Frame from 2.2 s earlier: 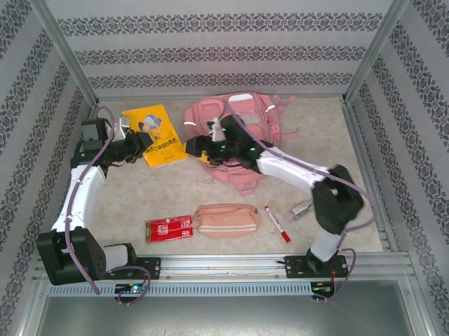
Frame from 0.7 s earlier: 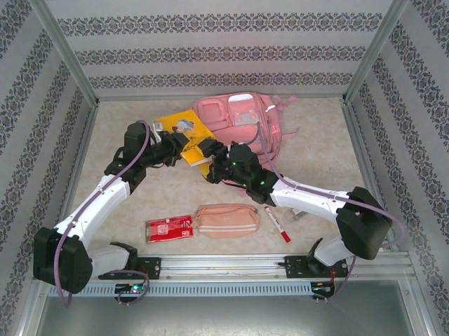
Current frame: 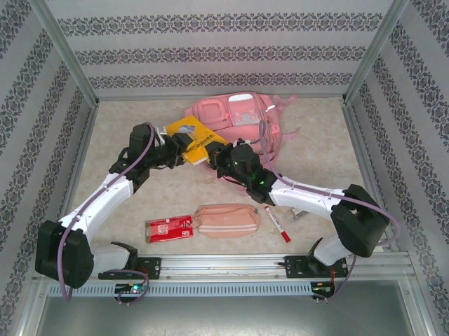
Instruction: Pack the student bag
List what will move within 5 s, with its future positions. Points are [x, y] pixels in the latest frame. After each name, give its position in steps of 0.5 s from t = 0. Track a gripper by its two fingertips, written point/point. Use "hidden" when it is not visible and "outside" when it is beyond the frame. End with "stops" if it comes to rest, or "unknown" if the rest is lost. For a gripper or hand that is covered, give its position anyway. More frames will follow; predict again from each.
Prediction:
yellow book: [196, 139] [260, 114] [280, 125] [293, 135] [288, 144] [260, 158] [247, 152] [242, 136] [236, 132] [234, 134] hidden
robot's left gripper: [193, 149]/[195, 142] [208, 149]/[218, 152] [225, 146]/[232, 156] [230, 152]/[236, 163] [233, 148]/[233, 148] [224, 101]/[225, 101] [231, 108]/[231, 108] [234, 110]/[234, 110] [236, 114]/[236, 115] [236, 117]/[236, 117] [234, 121]/[234, 121]
robot's right gripper: [204, 147]/[204, 149] [266, 125]/[267, 127] [304, 136]/[305, 137] [300, 141]/[302, 142] [298, 151]/[299, 152] [277, 161]/[278, 163] [256, 154]/[256, 156] [249, 137]/[250, 139] [238, 136]/[239, 138] [239, 139]/[242, 151] [247, 159]/[255, 170]

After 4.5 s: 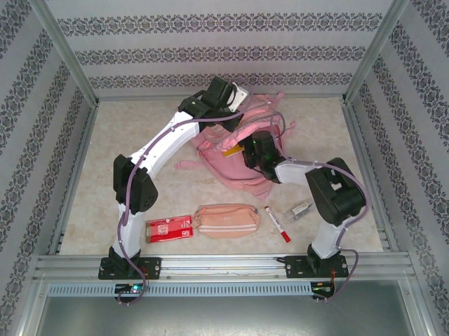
pink backpack: [238, 141] [237, 139] [235, 137] [233, 136] [231, 137] [224, 136] [215, 136] [215, 136] [217, 136] [216, 136] [212, 136]
robot's left gripper: [236, 118]/[236, 118] [233, 123]/[233, 123] [215, 130]/[228, 137] [178, 136]/[191, 132] [189, 138]/[189, 137] [185, 155]/[185, 155] [180, 158]/[180, 158] [183, 161]/[183, 161] [186, 163]/[186, 163] [186, 162]/[186, 162] [179, 160]/[179, 160]
robot's right gripper: [239, 140]/[243, 152] [247, 163]/[256, 172] [256, 188]/[267, 192] [243, 170]/[257, 172] [249, 165]/[260, 168] [260, 147]/[262, 147] [251, 151]/[260, 152] [202, 181]/[212, 178] [194, 172]/[203, 171] [200, 170]/[200, 170] [217, 173]/[217, 173]

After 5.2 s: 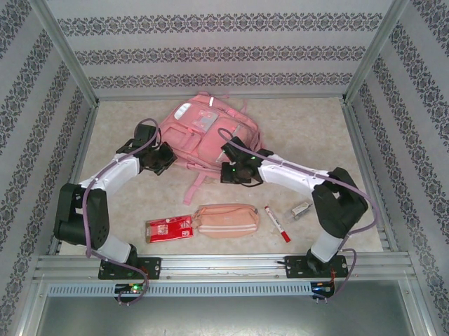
robot's left gripper: [174, 160]/[174, 160] [169, 148]/[171, 147] [163, 161]/[173, 154] [186, 167]/[194, 157] [199, 171]/[202, 167] [200, 167]/[200, 167] [192, 168]/[192, 167] [179, 163]/[179, 163] [161, 148]/[168, 143] [181, 175]/[189, 166] [182, 170]/[189, 160]
robot's right gripper: [228, 177]/[228, 177] [236, 176]/[236, 176] [213, 183]/[213, 183] [215, 183]/[224, 181] [215, 182]/[223, 180] [217, 180]/[219, 179] [231, 177]/[231, 177] [241, 174]/[241, 174] [227, 180]/[230, 179] [221, 166]/[230, 165] [217, 165]/[225, 165]

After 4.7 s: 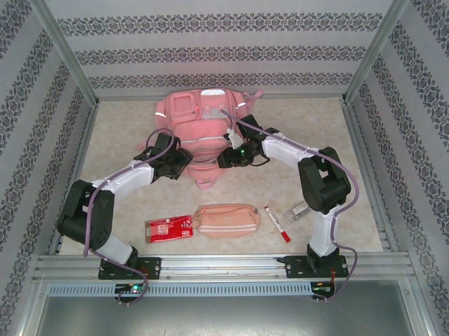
pink backpack: [203, 134] [203, 134] [203, 134] [203, 134] [201, 134] [200, 137] [199, 139] [199, 142] [196, 142] stops
robot's left gripper: [182, 169]/[190, 159] [183, 168]/[189, 160] [184, 168]/[189, 161] [184, 167]/[187, 162] [177, 163]/[177, 163] [154, 155]/[159, 150] [158, 167]/[168, 159] [173, 178]/[177, 174] [171, 178]/[171, 178] [172, 178]/[172, 178] [176, 162]/[183, 158]
robot's right gripper: [219, 166]/[228, 165] [216, 166]/[223, 166] [216, 166]/[221, 165] [218, 165]/[218, 165] [230, 165]/[230, 165] [232, 163]/[232, 163] [199, 178]/[199, 178] [198, 182]/[198, 182] [224, 175]/[224, 175] [235, 168]/[235, 168] [234, 160]/[243, 157]

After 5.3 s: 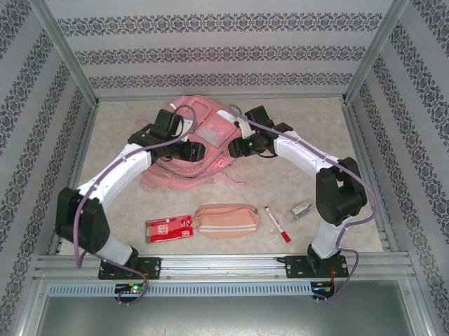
pink backpack: [192, 142] [192, 142] [193, 144] [194, 147] [195, 148] [196, 148] [196, 148] [198, 149] [198, 150] [200, 149] [201, 148]
robot's left gripper: [189, 150]/[202, 153] [193, 156]/[205, 162] [201, 158]/[201, 158] [205, 156]/[205, 156] [205, 155]/[205, 155] [205, 154]/[205, 154] [206, 151]/[206, 151] [209, 152]/[209, 152] [209, 155]/[209, 155] [214, 149]/[214, 149] [203, 151]/[211, 150]
robot's right gripper: [232, 151]/[243, 149] [233, 148]/[244, 147] [227, 151]/[237, 149] [224, 151]/[234, 146] [224, 162]/[232, 158] [229, 159]/[231, 157] [232, 151]/[232, 151] [231, 162]/[231, 162] [215, 177]/[215, 177] [225, 166]/[231, 168] [224, 159]/[231, 165]

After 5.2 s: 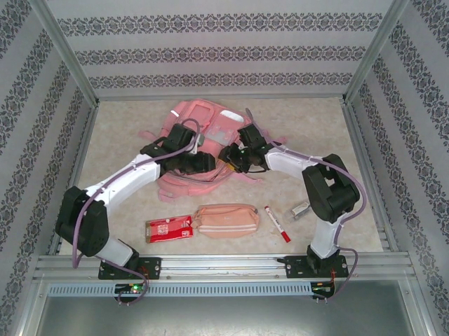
pink backpack: [201, 148] [200, 147] [197, 146] [194, 143] [191, 140] [190, 139] [191, 139] [192, 140] stops
robot's left gripper: [206, 167]/[214, 166] [203, 178]/[211, 177] [203, 181]/[210, 180] [199, 173]/[207, 171] [193, 173]/[201, 172] [195, 169]/[200, 169] [196, 166]/[196, 166] [193, 172]/[196, 172] [191, 169]/[199, 169] [194, 168]/[196, 168] [194, 167]/[194, 167]
robot's right gripper: [220, 159]/[227, 165] [215, 158]/[224, 165] [216, 162]/[217, 163] [209, 157]/[209, 157] [206, 153]/[206, 153] [204, 149]/[204, 149] [206, 148]/[206, 148] [209, 150]/[209, 150] [206, 148]/[206, 148] [205, 149]/[205, 149] [210, 149]/[210, 149]

